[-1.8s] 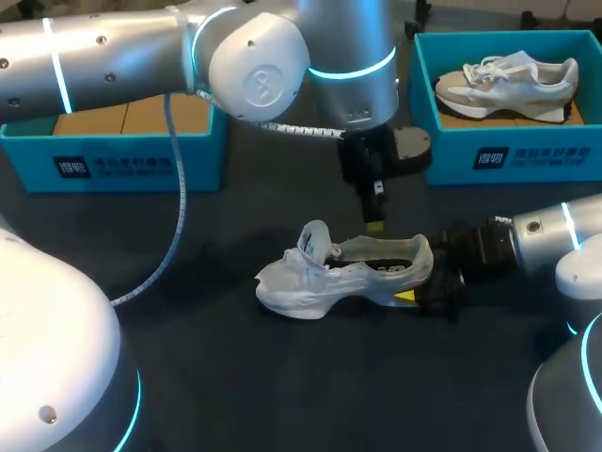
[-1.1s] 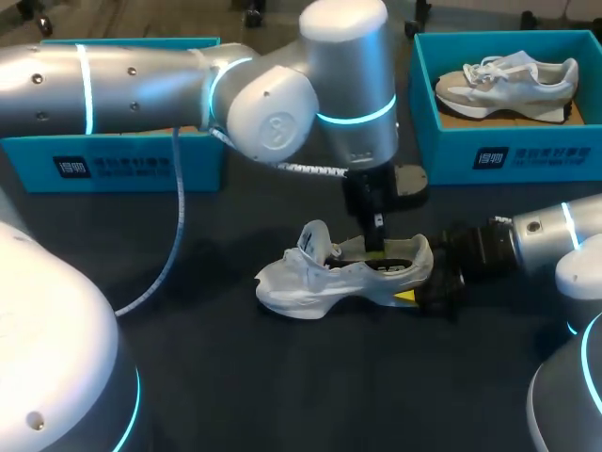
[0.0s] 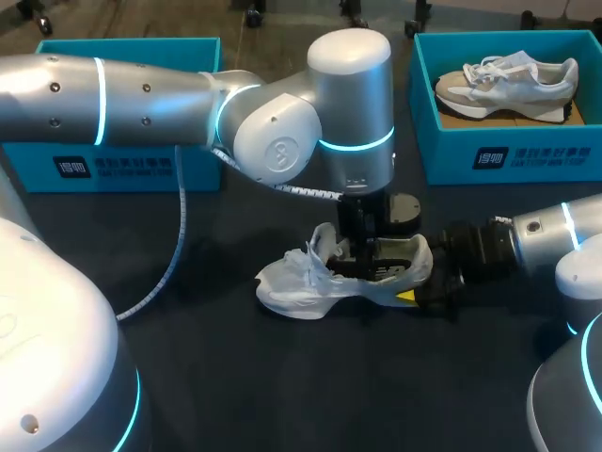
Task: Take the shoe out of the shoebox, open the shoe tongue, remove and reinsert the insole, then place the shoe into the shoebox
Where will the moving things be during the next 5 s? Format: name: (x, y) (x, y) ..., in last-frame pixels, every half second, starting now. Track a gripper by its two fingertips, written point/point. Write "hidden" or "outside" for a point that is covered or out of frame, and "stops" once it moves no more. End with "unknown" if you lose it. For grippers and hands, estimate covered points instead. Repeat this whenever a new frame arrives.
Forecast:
black and blue insole: (345, 272) (345, 272) (345, 270) (347, 266) (349, 262) (355, 261) (363, 261) (368, 261) stops
robot's left gripper: (366, 272)/(366, 286) (368, 270)/(367, 287) (367, 279)/(367, 279) (363, 258)/(363, 258) (362, 250)/(362, 251) (368, 245)/(368, 245) (378, 247)/(378, 247) (386, 249)/(386, 254) (389, 247)/(388, 260) (393, 248)/(391, 269) (397, 247)/(396, 263)

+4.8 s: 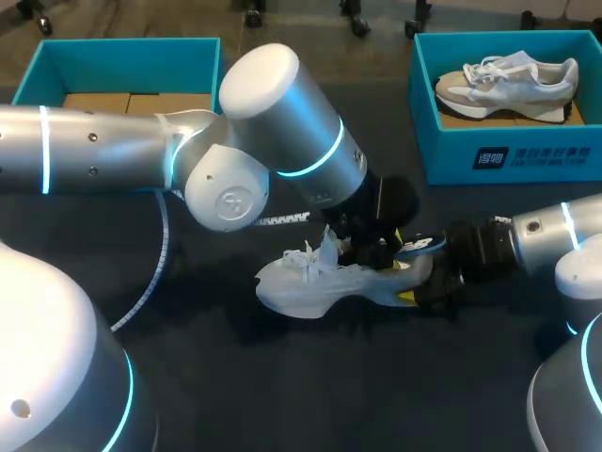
black and blue insole: (369, 261) (375, 258) (381, 255) (404, 233) (427, 202) (435, 169) (432, 155) (426, 140) (419, 119) (410, 116) (410, 127)
robot's left gripper: (396, 246)/(395, 266) (399, 255)/(399, 257) (406, 245)/(406, 246) (434, 218)/(434, 220) (453, 177)/(453, 179) (451, 140)/(451, 141) (440, 119)/(441, 120) (441, 114)/(441, 114) (435, 72)/(435, 72) (406, 67)/(406, 66) (404, 78)/(404, 78)

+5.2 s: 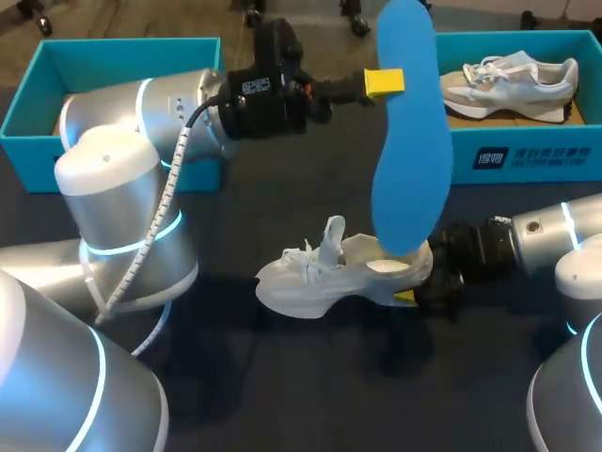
black and blue insole: (413, 132) (412, 154) (408, 165) (404, 169) stops
robot's left gripper: (404, 82)/(404, 81) (405, 103)/(405, 102) (396, 113)/(395, 112) stops
robot's right gripper: (395, 296)/(393, 260) (395, 296)/(393, 260) (395, 296)/(393, 260) (396, 298)/(393, 258) (405, 285)/(401, 244) (413, 276)/(407, 233) (415, 271)/(406, 226) (415, 267)/(405, 222) (413, 267)/(403, 222) (410, 259)/(401, 213) (405, 265)/(395, 222)

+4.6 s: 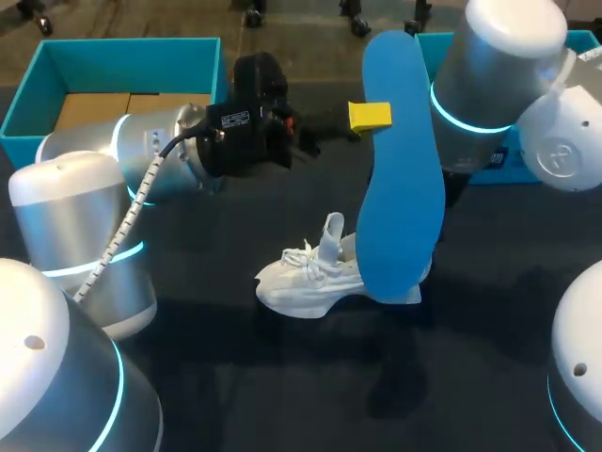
white sneaker: (342, 274) (342, 274) (342, 274) (342, 274) (342, 274) (343, 271) (345, 259) (348, 242) (349, 229) (345, 235) (340, 242)
robot's right gripper: (409, 258)/(399, 214) (403, 264)/(394, 222) (399, 258)/(392, 215) (380, 255)/(372, 215) (371, 263)/(368, 233) (372, 257)/(372, 255) (383, 258)/(384, 257) (381, 255)/(382, 255) (381, 257)/(382, 257) (381, 259)/(382, 259) (362, 271)/(363, 271)

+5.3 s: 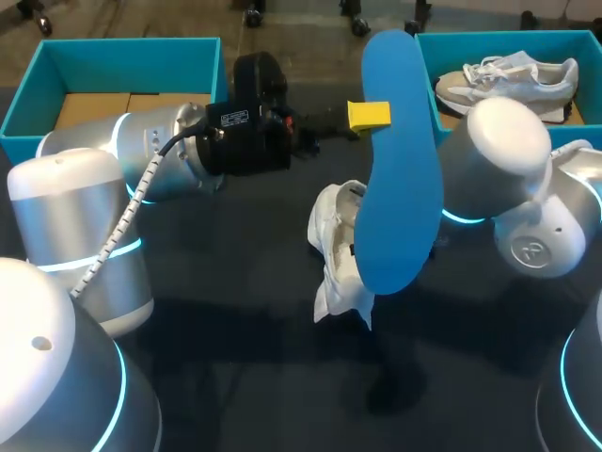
black and blue insole: (399, 166) (399, 166) (399, 166) (399, 166) (399, 166) (399, 166) (392, 168) (351, 180) (336, 172) (342, 171) (334, 183)
robot's left gripper: (391, 114)/(391, 113) (391, 114)/(391, 113) (391, 114)/(390, 113) (391, 114)/(390, 113) (391, 113)/(390, 113) (391, 114)/(390, 113) (391, 121)/(391, 121) (348, 160)/(347, 162) (330, 162)/(330, 164) (330, 167)/(330, 170) (323, 172)/(322, 175)
robot's right gripper: (365, 280)/(366, 280) (360, 290)/(363, 290) (343, 279)/(378, 285) (360, 266)/(396, 275) (360, 249)/(391, 262) (375, 214)/(396, 234) (397, 200)/(408, 226) stops

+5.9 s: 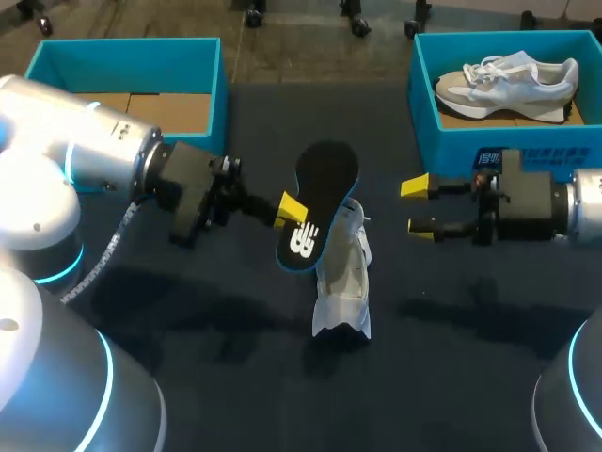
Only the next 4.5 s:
black and blue insole: (319, 204) (334, 211) (351, 218) (367, 221) (372, 222) (371, 230) (367, 239) (363, 242) stops
robot's left gripper: (304, 219)/(304, 220) (319, 230)/(319, 231) (345, 238)/(344, 238) (362, 246)/(361, 247) (359, 246)/(354, 253) (326, 234)/(307, 256) (323, 215)/(290, 239) (335, 204)/(292, 228) (342, 196)/(294, 221) (350, 187)/(296, 212)
robot's right gripper: (401, 193)/(408, 225) (387, 195)/(392, 217) (373, 191)/(378, 214) (372, 200)/(374, 210) (372, 205)/(373, 207) (373, 215)/(374, 217) (366, 226)/(367, 228) (363, 227)/(364, 229) (363, 228)/(363, 230) (358, 228)/(359, 229)

